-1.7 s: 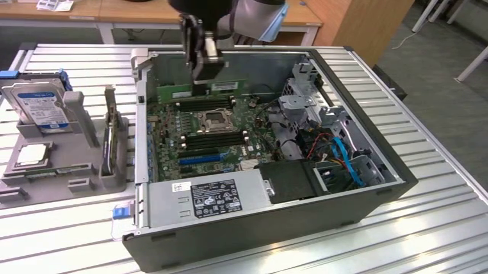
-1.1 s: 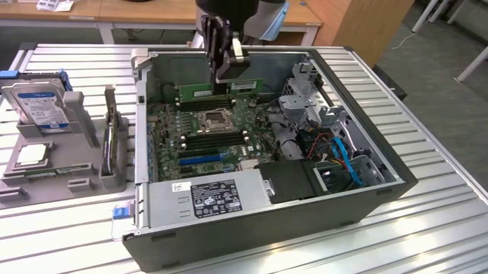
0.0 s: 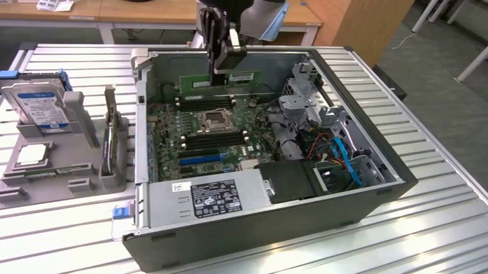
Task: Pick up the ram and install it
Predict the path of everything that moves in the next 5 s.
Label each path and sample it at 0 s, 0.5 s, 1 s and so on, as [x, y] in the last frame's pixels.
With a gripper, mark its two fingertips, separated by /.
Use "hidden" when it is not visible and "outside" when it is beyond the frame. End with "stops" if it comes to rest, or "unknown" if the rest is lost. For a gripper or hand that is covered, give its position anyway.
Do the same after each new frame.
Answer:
green RAM stick: [220, 81] [218, 75] [217, 72] [217, 69] [217, 69] [217, 69] [217, 69] [217, 69] [217, 72] [217, 75] [216, 79]
gripper: [215, 82]/[216, 83] [214, 75]/[215, 76] [213, 69]/[213, 71] [213, 68]/[213, 70] [213, 68]/[213, 69] [213, 68]/[213, 69] [213, 68]/[213, 69] [213, 68]/[213, 69] [213, 71]/[213, 72] [212, 75]/[213, 76] [212, 79]/[212, 81]

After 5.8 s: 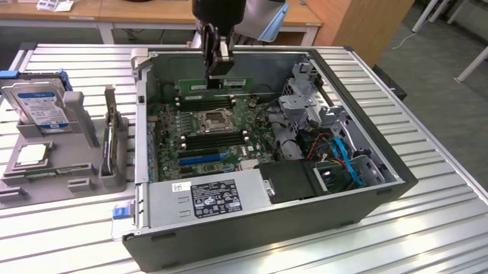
green RAM stick: [216, 86] [215, 90] [214, 94] [214, 97] [214, 101] [214, 104] [214, 107] [214, 111] [214, 114] [213, 117] [213, 119]
gripper: [211, 86]/[212, 87] [211, 89]/[212, 91] [211, 93]/[211, 95] [211, 97]/[211, 98] [210, 100]/[211, 102] [210, 104]/[210, 105] [210, 107]/[210, 109] [209, 110]/[210, 112] [209, 114]/[210, 115] [209, 117]/[209, 118] [209, 120]/[209, 121]

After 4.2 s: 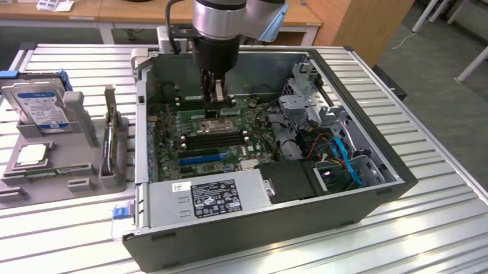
green RAM stick: [213, 116] [213, 118] [213, 121] [212, 124] [212, 127] [211, 129] [211, 131] [212, 131] stops
gripper: [209, 115]/[209, 116] [209, 118]/[209, 119] [209, 121]/[209, 122] [208, 124]/[209, 125] [208, 127]/[208, 128] [208, 129]/[208, 131] [208, 131]/[208, 133] stops

